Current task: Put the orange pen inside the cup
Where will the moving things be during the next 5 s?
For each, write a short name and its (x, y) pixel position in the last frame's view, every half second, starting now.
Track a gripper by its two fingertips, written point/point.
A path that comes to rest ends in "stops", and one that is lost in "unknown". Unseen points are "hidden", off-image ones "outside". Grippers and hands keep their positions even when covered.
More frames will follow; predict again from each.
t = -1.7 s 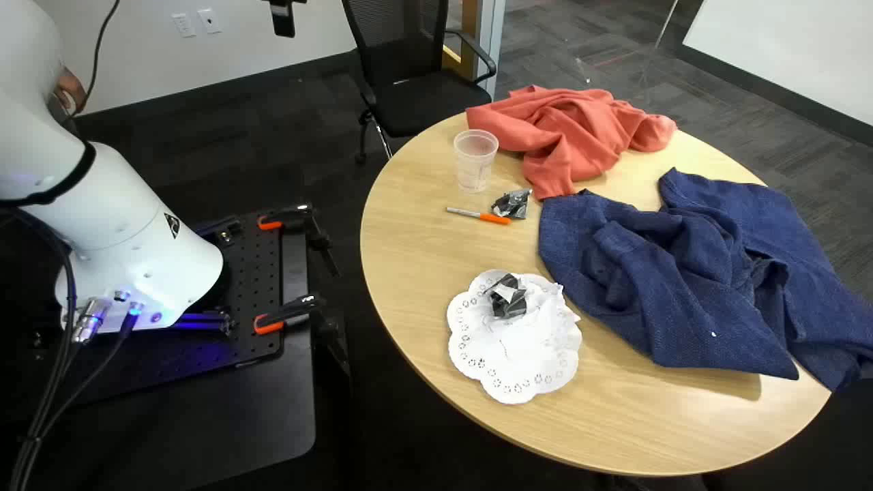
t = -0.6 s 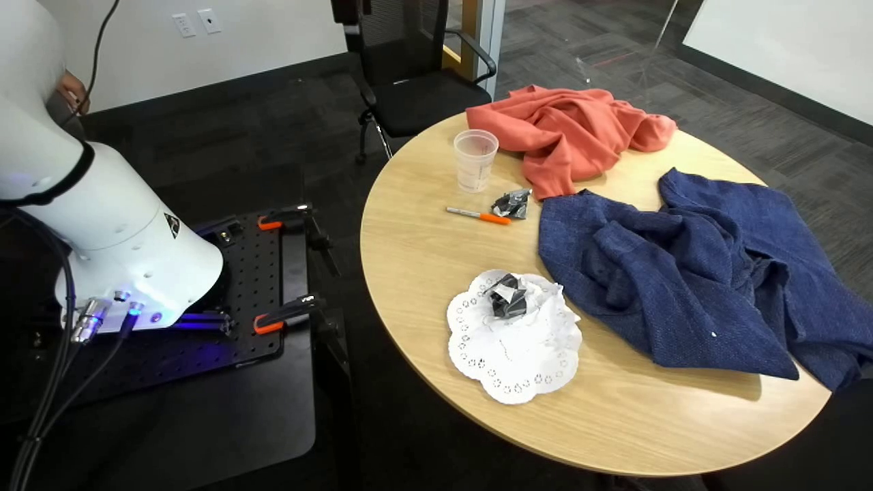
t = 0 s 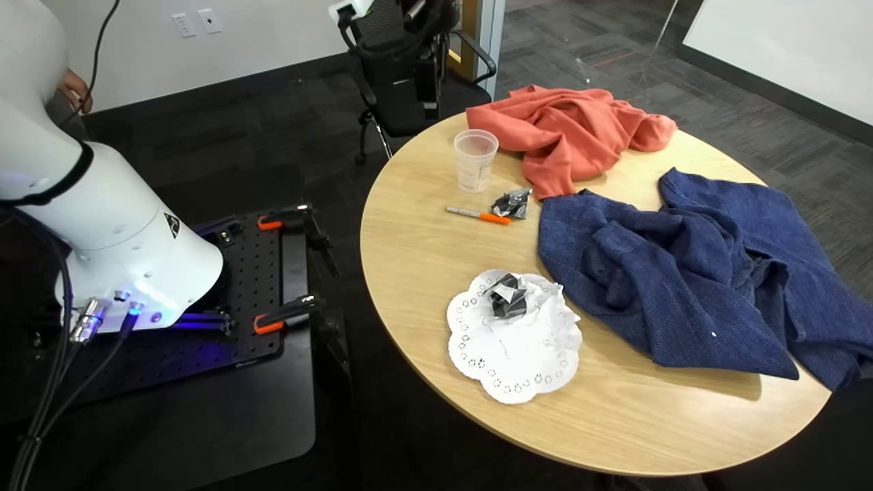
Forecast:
gripper: (435, 117)/(441, 83) (448, 144)/(456, 114) (450, 148)/(458, 117) (463, 184)/(471, 153) (472, 209)/(479, 178) (470, 221)/(476, 191) (474, 226)/(479, 197) (475, 232)/(481, 204) (479, 232)/(482, 215) (482, 225)/(483, 220) (489, 208)/(490, 204)

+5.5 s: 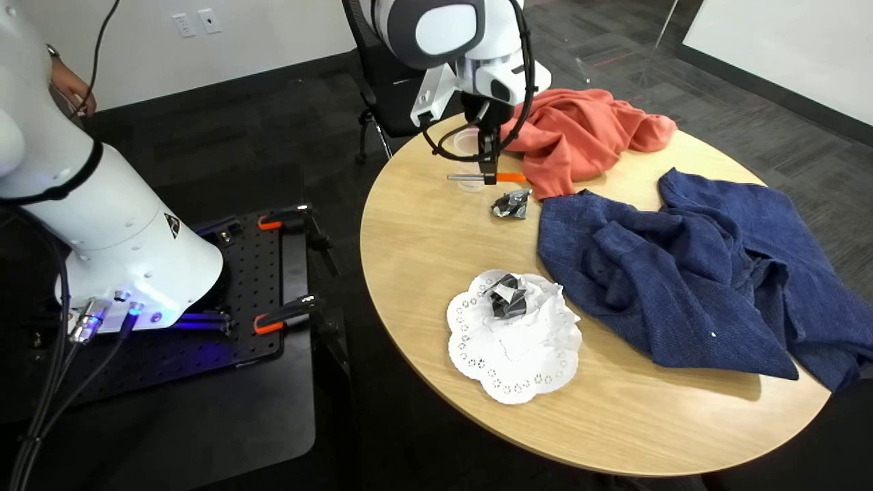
orange and grey pen: (487, 177) (477, 139) (469, 122) (474, 119) (489, 114) (483, 91) (479, 78) (480, 73) (486, 77) (491, 81) (495, 87)
gripper: (492, 182)/(492, 177) (488, 143)/(487, 139) (473, 123)/(472, 119) (476, 124)/(475, 120) (498, 118)/(495, 114) (492, 93)/(487, 90) (485, 66)/(479, 63) (487, 68)/(481, 66) (501, 64)/(495, 62) (505, 75)/(499, 74) (503, 94)/(496, 92)

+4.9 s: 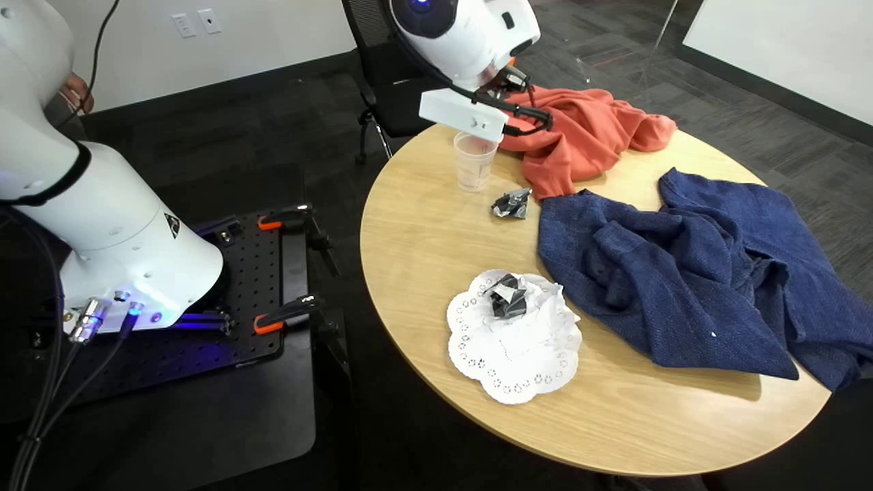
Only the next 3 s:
orange and grey pen: (495, 85) (492, 104) (489, 122) (485, 133) (477, 156) (475, 162) (475, 162)
gripper: (503, 91)/(496, 90) (498, 102)/(492, 100) (492, 117)/(486, 115) (486, 128)/(481, 126) (486, 138)/(475, 133) (498, 128)/(466, 113) (506, 89)/(465, 76)

